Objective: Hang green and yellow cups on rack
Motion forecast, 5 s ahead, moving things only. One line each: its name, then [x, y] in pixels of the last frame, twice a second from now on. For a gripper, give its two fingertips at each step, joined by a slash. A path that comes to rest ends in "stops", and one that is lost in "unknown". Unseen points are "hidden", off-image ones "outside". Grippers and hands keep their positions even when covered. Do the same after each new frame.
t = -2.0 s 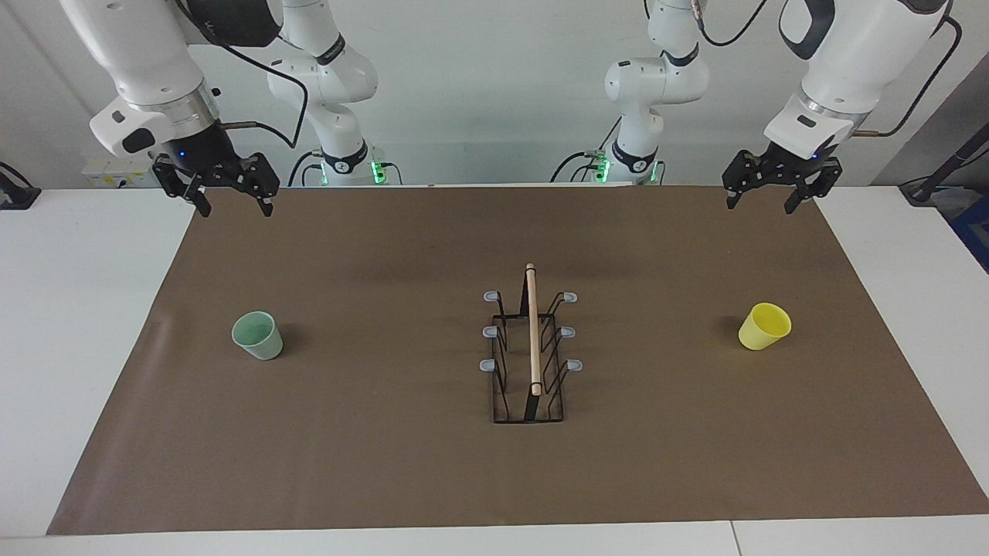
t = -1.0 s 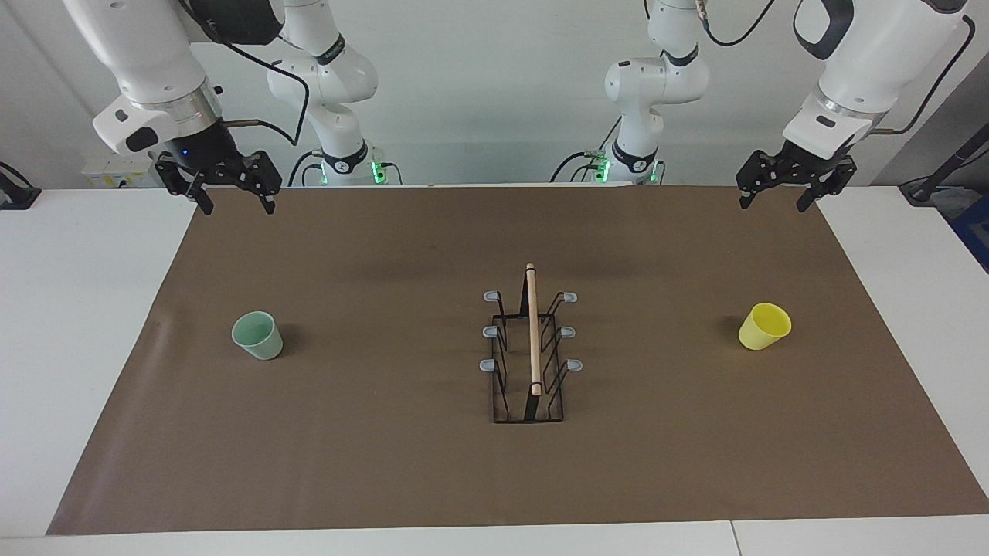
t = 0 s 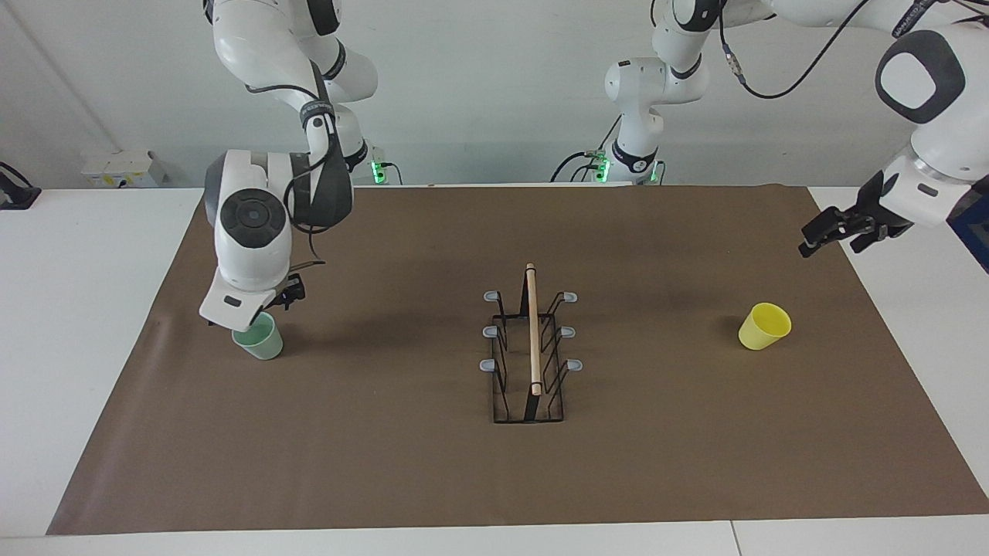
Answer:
green cup: [258, 335] [258, 335] [258, 335] [258, 335] [258, 335] [256, 335] [255, 335] [253, 335] [257, 331] [275, 302] [313, 273]
robot's left gripper: [804, 248]/[853, 244] [834, 288]/[868, 274] [834, 304]/[843, 278] [830, 313]/[815, 279] [828, 321]/[800, 287] [808, 315]/[775, 284] [790, 323]/[756, 294] [783, 337]/[745, 310] [776, 346]/[737, 320] [771, 347]/[733, 322] [761, 347]/[734, 329]
robot's right gripper: [229, 320]/[282, 306] [263, 340]/[290, 306] [271, 345]/[281, 306] [272, 355]/[275, 316] [270, 358]/[272, 319] [259, 358]/[263, 320] [251, 357]/[256, 320] [248, 353]/[252, 325] [251, 348]/[262, 323] [249, 307]/[268, 282] [291, 283]/[313, 257]

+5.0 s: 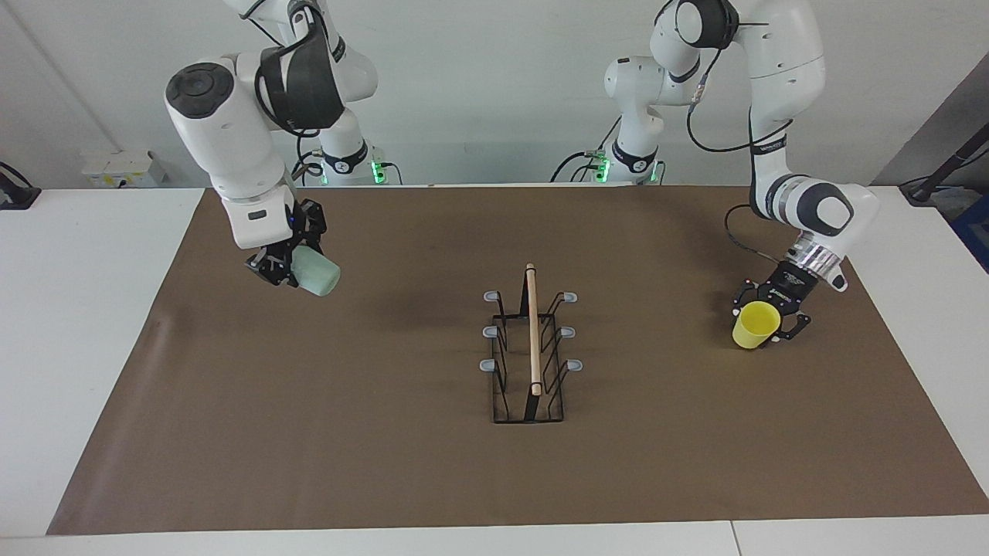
green cup: [314, 272] [364, 285] [408, 268] [455, 261] [478, 267] [490, 275] [493, 285] [493, 293] [493, 307] stops
yellow cup: [756, 324] [767, 323] [780, 321] [789, 316] [797, 310] [808, 304] [811, 285] [774, 280] [738, 281] [707, 275] [682, 258]
robot's left gripper: [761, 347]/[734, 329] [774, 347]/[745, 328] [787, 347]/[758, 327] [798, 342]/[770, 322] [807, 336]/[781, 315] [821, 330]/[796, 309] [827, 310]/[804, 288] [794, 306]/[779, 282] [759, 309]/[750, 284] [725, 296]/[720, 271] [690, 269]/[688, 246]
robot's right gripper: [292, 283]/[315, 257] [350, 302]/[373, 273] [402, 288]/[422, 257] [453, 280]/[471, 249] [474, 286]/[492, 257] [489, 291]/[506, 263] [492, 302]/[508, 275] [491, 310]/[507, 284] [481, 315]/[505, 276] [448, 322]/[477, 285] [358, 336]/[389, 302]

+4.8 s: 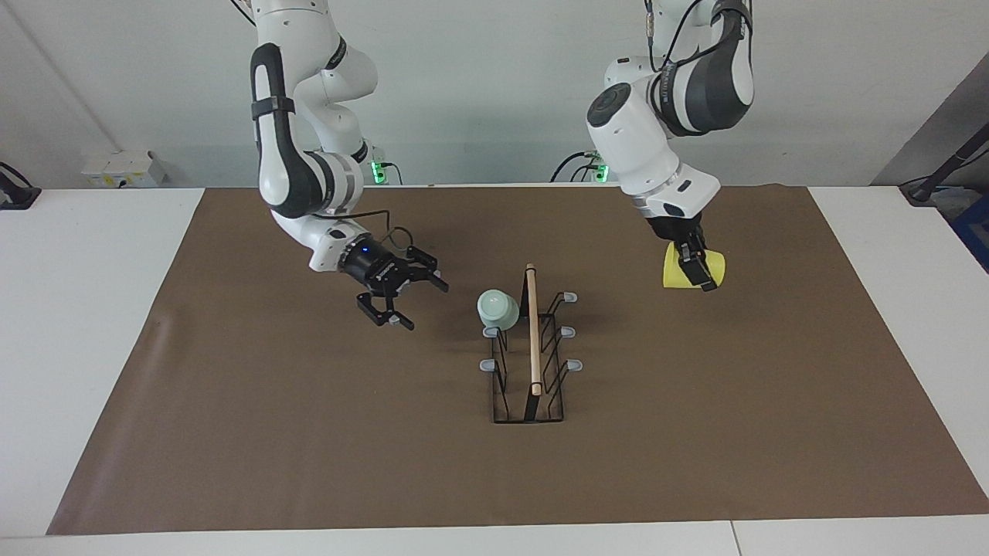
yellow cup: [692, 267] [665, 245] [638, 262] [612, 277] [603, 290] [592, 292] [582, 287] [570, 301] [565, 309] stops
robot's left gripper: [702, 280]/[699, 256] [687, 255]/[685, 234] [655, 273]/[659, 250] [625, 290]/[632, 267] [617, 310]/[625, 287] [600, 302]/[609, 281] [592, 300]/[602, 279] [580, 295]/[593, 269] [566, 277]/[581, 249] [591, 261]/[605, 226] [619, 288]/[639, 251]
robot's right gripper: [391, 330]/[423, 296] [310, 338]/[339, 302] [228, 337]/[266, 300] [193, 325]/[245, 295] [218, 308]/[272, 287] [249, 246]/[306, 239] [238, 207]/[294, 202] [242, 206]/[297, 200] [229, 211]/[286, 207] [213, 212]/[270, 208] [212, 210]/[270, 206]

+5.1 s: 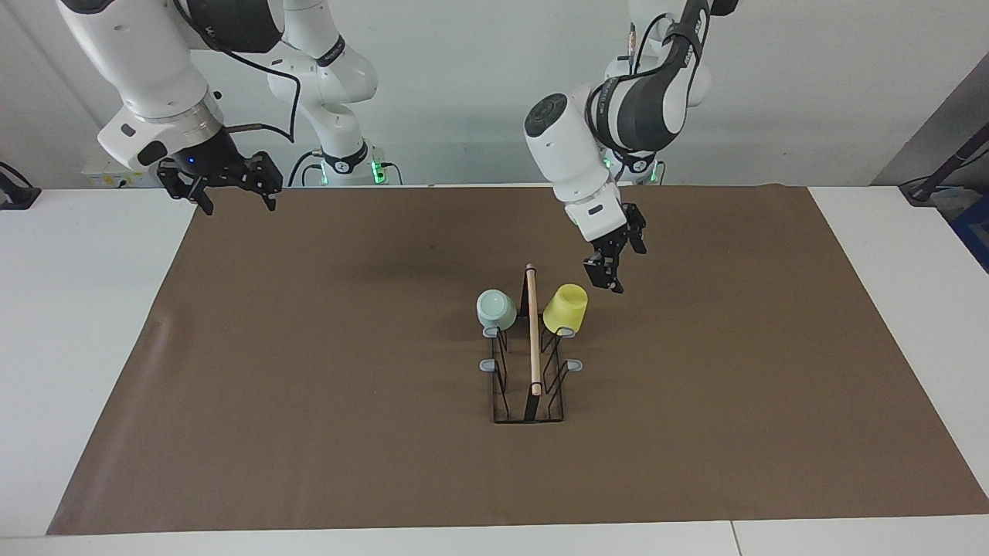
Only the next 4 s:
robot's left gripper: [621, 292]/[644, 256] [649, 298]/[683, 268] [674, 290]/[713, 268] [701, 282]/[746, 271] [734, 268]/[780, 266] [748, 249]/[797, 248] [763, 215]/[816, 218] [762, 210]/[816, 215] [756, 207]/[810, 212]

